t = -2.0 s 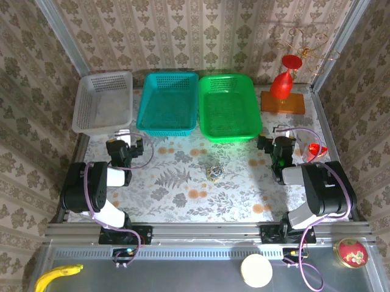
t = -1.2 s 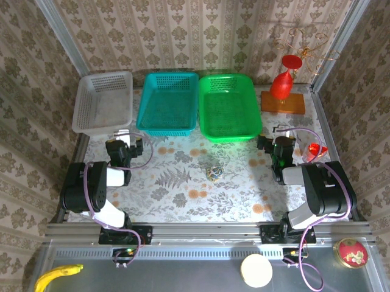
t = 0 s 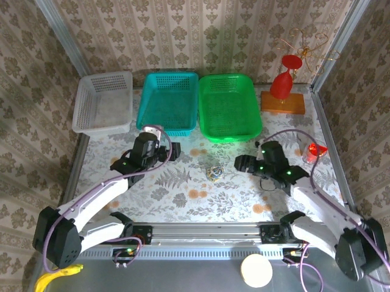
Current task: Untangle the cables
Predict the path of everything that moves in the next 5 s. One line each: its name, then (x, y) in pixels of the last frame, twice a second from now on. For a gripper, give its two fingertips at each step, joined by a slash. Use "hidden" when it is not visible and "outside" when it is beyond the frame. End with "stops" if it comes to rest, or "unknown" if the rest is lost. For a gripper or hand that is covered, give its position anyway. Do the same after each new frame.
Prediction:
robot's left gripper: (155, 143)/(176, 144) (159, 152)/(179, 152) (163, 157)/(183, 156) (164, 153)/(184, 153) (165, 154)/(185, 154) (165, 155)/(184, 154) (147, 153)/(163, 145) (143, 153)/(158, 144) stops
robot's right gripper: (237, 161)/(251, 164) (215, 170)/(227, 171) (206, 172)/(218, 172) (212, 167)/(224, 167) (207, 175)/(218, 174) (207, 170)/(218, 168) (193, 173)/(200, 168) (192, 177)/(197, 173) stops

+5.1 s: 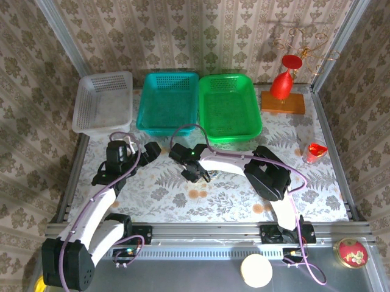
tangled cable bundle: (208, 174) (209, 174) (209, 174) (210, 174) (207, 170) (205, 168) (204, 168) (203, 167) (199, 171) (196, 176) (195, 178)
thin yellow cable: (207, 175) (207, 175) (207, 175) (207, 175) (205, 171) (204, 169) (203, 168) (203, 168) (199, 172) (196, 175) (195, 177)
robot's left gripper: (143, 155)/(158, 146) (143, 157)/(158, 148) (144, 157)/(158, 147) (144, 157)/(158, 148) (160, 160)/(177, 158) (181, 166)/(198, 175) (189, 161)/(205, 171) (199, 159)/(205, 164) (193, 170)/(199, 174) (191, 170)/(198, 174) (189, 173)/(196, 177)
robot's right gripper: (194, 176)/(198, 172) (192, 172)/(196, 168) (195, 173)/(198, 170) (197, 172)/(197, 172) (191, 159)/(192, 159) (196, 159)/(197, 159) (198, 156)/(199, 156) (199, 153)/(200, 153) (199, 139)/(199, 139) (196, 120)/(197, 120) (205, 95)/(206, 95)

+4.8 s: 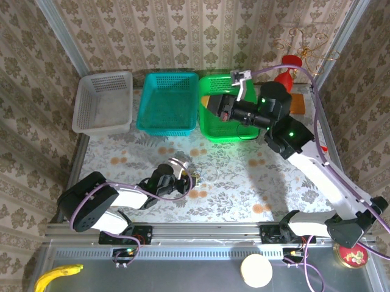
tangled cable bundle: (195, 179) (194, 178) (194, 177) (194, 178) (194, 177) (196, 173) (199, 170) (204, 167) (213, 162) (202, 170) (201, 167)
thin yellow cable: (196, 177) (194, 176) (194, 176) hidden (194, 176) (196, 173) (199, 170) (203, 168) (210, 167) (203, 172) (202, 170)
robot's left gripper: (189, 173)/(196, 177) (189, 171)/(196, 174) (185, 167)/(197, 173) (188, 170)/(201, 175) (196, 172)/(199, 174) (198, 165)/(200, 167) (199, 167)/(201, 168) (201, 169)/(203, 171) (198, 170)/(205, 176) (198, 167)/(206, 174) (198, 164)/(206, 170)
robot's right gripper: (203, 99)/(203, 99) (208, 132)/(213, 133) (218, 161)/(226, 163) (217, 159)/(228, 161) (216, 160)/(227, 162) (211, 158)/(222, 161) (204, 157)/(213, 161) (206, 154)/(206, 154) (205, 147)/(206, 148) (198, 150)/(199, 150) (193, 151)/(194, 151)

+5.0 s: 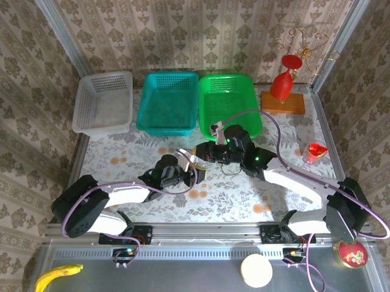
tangled cable bundle: (201, 167) (196, 171) (196, 178) (196, 179) (194, 180) (193, 181) (195, 179) (201, 177) (206, 178) (210, 179) (211, 179)
thin yellow cable: (202, 170) (197, 172) (196, 177) (196, 178) (193, 179) (192, 179) (193, 178) (198, 176) (203, 176) stops
robot's left gripper: (198, 164)/(206, 170) (199, 167)/(203, 170) (196, 174)/(199, 176) (195, 170)/(200, 173) (178, 164)/(191, 167) (168, 176)/(180, 176) (178, 183)/(187, 184) (179, 176)/(184, 177) (187, 166)/(196, 168) (195, 175)/(203, 178) (198, 174)/(199, 175)
robot's right gripper: (193, 151)/(194, 151) (190, 143)/(191, 143) (201, 105)/(201, 106) (213, 154)/(218, 156) (212, 171)/(221, 173) (192, 180)/(202, 178) (196, 183)/(201, 182) (213, 178)/(213, 178) (216, 169)/(223, 169) (214, 172)/(222, 172) (210, 175)/(218, 174)

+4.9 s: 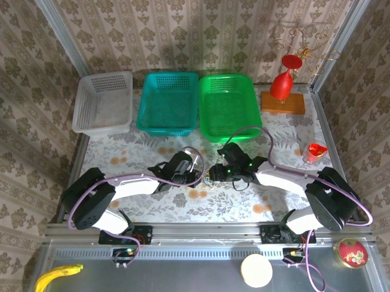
tangled cable bundle: (210, 179) (214, 181) (218, 183) (221, 184) stops
thin yellow cable: (207, 176) (204, 171) (195, 159) (181, 139) (172, 125) (166, 121) (160, 118) (166, 118) hidden hidden hidden
robot's left gripper: (197, 174)/(201, 176) (198, 170)/(199, 170) (188, 150)/(189, 150) (173, 130)/(174, 130) (164, 114)/(164, 114) (147, 105)/(148, 104) (154, 109)/(154, 109) (156, 105)/(167, 104) (185, 112)/(197, 114) (193, 113)/(205, 116) (202, 117)/(214, 120)
robot's right gripper: (211, 175)/(219, 175) (206, 174)/(215, 173) (217, 179)/(225, 179) (219, 180)/(229, 180) (218, 179)/(230, 180) (214, 172)/(228, 172) (216, 170)/(229, 171) (218, 169)/(232, 169) (222, 171)/(236, 172) (231, 170)/(244, 171) (232, 170)/(246, 171)

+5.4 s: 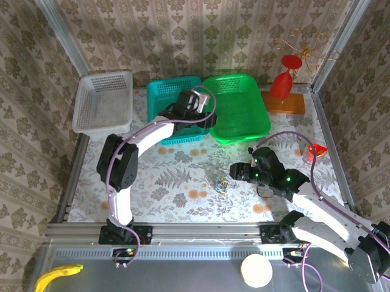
thin yellow cable: hidden hidden (177, 127) (177, 127) (181, 127) (185, 127) stops
white plastic basket: (104, 103) (104, 103) (106, 104) (112, 106) (118, 109) (122, 112) stops
robot's left gripper: (202, 115)/(214, 118) (126, 93)/(139, 89) (119, 114)/(131, 108) (139, 116)/(151, 113) (149, 120)/(162, 118) (164, 132)/(178, 134) (182, 154)/(197, 158) (186, 155)/(201, 158) (196, 160)/(209, 164) (209, 163)/(218, 167) (208, 166)/(217, 171)
robot's right gripper: (232, 170)/(246, 171) (230, 170)/(244, 172) (230, 170)/(243, 172) (230, 170)/(243, 171) (228, 170)/(241, 172) (229, 176)/(241, 177) (228, 180)/(237, 180) (226, 175)/(227, 175) (224, 171)/(225, 171) (222, 164)/(222, 164) (223, 166)/(229, 166)

